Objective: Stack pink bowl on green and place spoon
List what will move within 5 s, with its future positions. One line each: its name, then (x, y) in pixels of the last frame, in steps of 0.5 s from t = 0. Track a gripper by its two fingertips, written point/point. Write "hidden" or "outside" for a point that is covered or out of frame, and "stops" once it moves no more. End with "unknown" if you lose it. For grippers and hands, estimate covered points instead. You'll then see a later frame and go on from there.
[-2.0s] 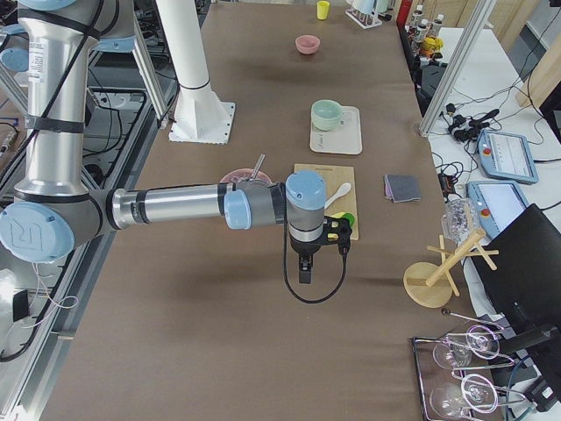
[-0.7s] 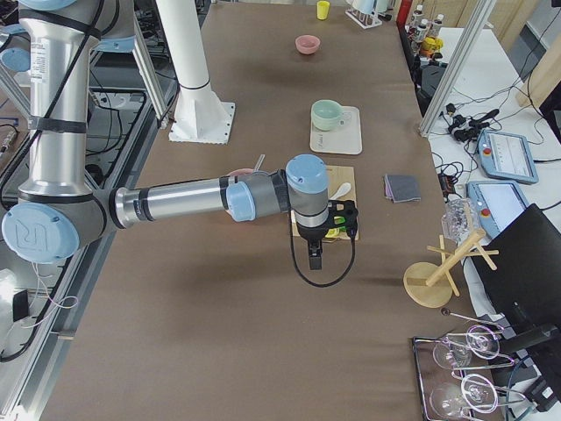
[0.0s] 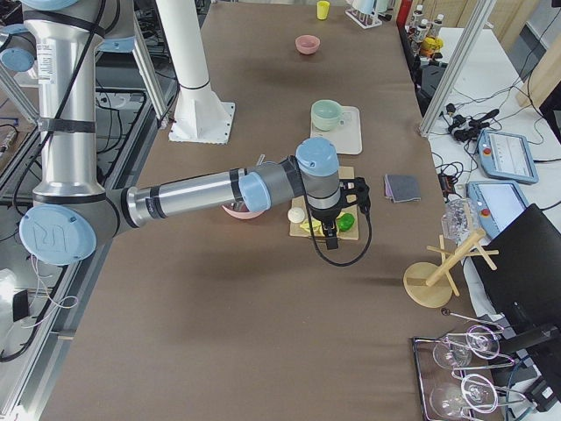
small pink bowl: (308, 44) (308, 44) (308, 44) (308, 44) (308, 44) (309, 44) (310, 43) (311, 43) (324, 45) (325, 67) (324, 90)
robot's left gripper: outside outside outside/(318, 1) (319, 15)/(316, 23) (316, 30)/(312, 37) (311, 37)/(308, 42) (307, 41)/(307, 41) (310, 39)/(310, 40) (320, 40)/(320, 40) (319, 59)/(319, 59) (316, 84)/(316, 84)
robot's right gripper: (327, 218)/(332, 246) (329, 213)/(335, 241) (325, 212)/(331, 238) (320, 215)/(326, 238) stops

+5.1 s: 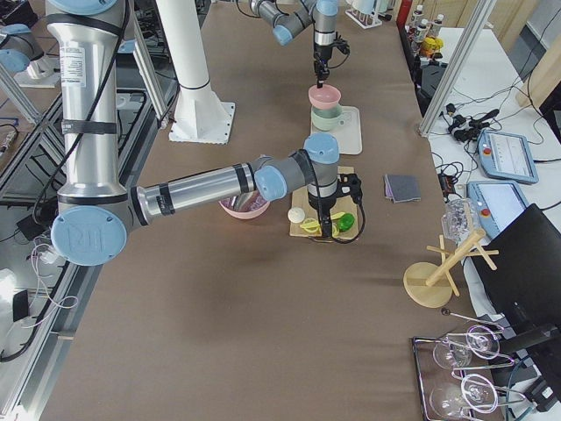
small pink bowl: (324, 96) (328, 102) (330, 107) stops
robot's left gripper: (316, 88)/(317, 89) (319, 96)/(320, 96) (322, 100)/(322, 100) (321, 101)/(321, 101) (319, 102)/(319, 102) (326, 72)/(328, 79) (335, 28)/(333, 34) (327, 1)/(322, 6) outside/(317, 0) stops
robot's right gripper: (320, 212)/(326, 236) (320, 213)/(325, 236) (320, 213)/(325, 236) (320, 213)/(325, 236) (320, 213)/(325, 236) (326, 205)/(333, 228) (332, 189)/(342, 210) (327, 181)/(343, 197) (327, 186)/(343, 199) (327, 192)/(341, 203) (328, 195)/(337, 202)

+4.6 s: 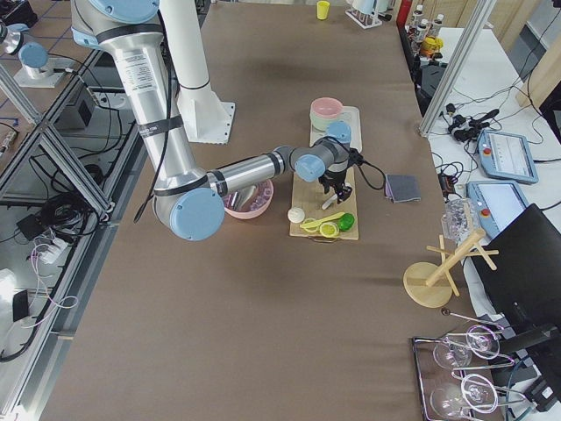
white spoon: (338, 194) (338, 194) (339, 194) (339, 193) (341, 187) (350, 161) (341, 139) (331, 117) (322, 99) (323, 102) (324, 105)
robot's right gripper: (327, 192)/(340, 203) (328, 196)/(337, 202) (328, 198)/(335, 203) (329, 200)/(334, 204) (333, 196)/(336, 199) (341, 169)/(344, 171) (327, 125)/(329, 128) (317, 103)/(317, 106) (311, 98)/(311, 101) (314, 102)/(314, 104) (315, 106)/(315, 108)

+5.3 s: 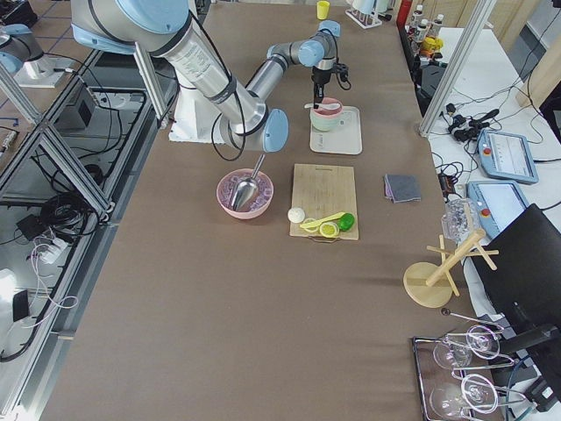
robot's left gripper: outside/(316, 1) outside/(316, 1) outside/(314, 1) outside outside outside outside outside stops
robot's right gripper: (315, 107)/(315, 109) (318, 100)/(319, 110) (342, 106)/(346, 118) (367, 136)/(371, 152) (375, 185)/(382, 207) (348, 248)/(352, 276) (306, 280)/(306, 311) (302, 276)/(300, 307) stops

